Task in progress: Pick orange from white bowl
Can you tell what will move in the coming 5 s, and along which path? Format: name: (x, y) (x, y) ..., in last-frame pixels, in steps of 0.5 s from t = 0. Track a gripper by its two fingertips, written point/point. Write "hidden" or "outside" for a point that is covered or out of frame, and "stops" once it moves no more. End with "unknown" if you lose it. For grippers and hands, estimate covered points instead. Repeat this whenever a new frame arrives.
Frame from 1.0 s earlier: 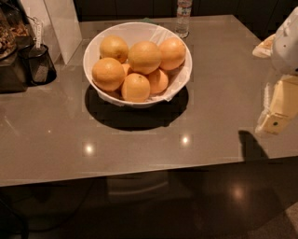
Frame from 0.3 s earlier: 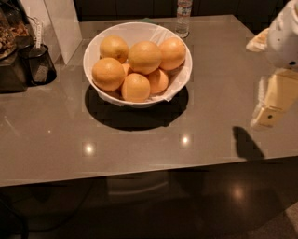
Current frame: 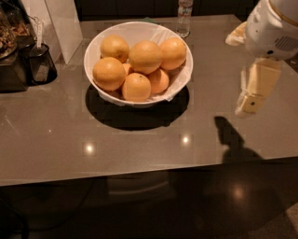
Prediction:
robot gripper with beige fingers: (227, 42)/(239, 114) (199, 38)/(216, 102) (194, 32)/(213, 94) (167, 23)/(193, 75) (166, 21)/(190, 72) (163, 24)/(186, 73) (160, 33)/(181, 80) (161, 40)/(177, 77) (162, 43)/(172, 70) (161, 42)/(171, 70) (159, 39)/(170, 67)

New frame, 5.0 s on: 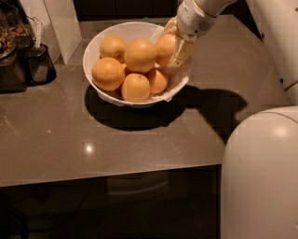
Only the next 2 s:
orange: (169, 50) (165, 37) (171, 34) (188, 38) (211, 49)
yellowish orange: (141, 56) (134, 55) stops
robot gripper with beige fingers: (159, 39)/(170, 67) (157, 25)/(170, 55) (161, 21)/(175, 53) (178, 22)/(190, 60) (201, 31)/(209, 73)

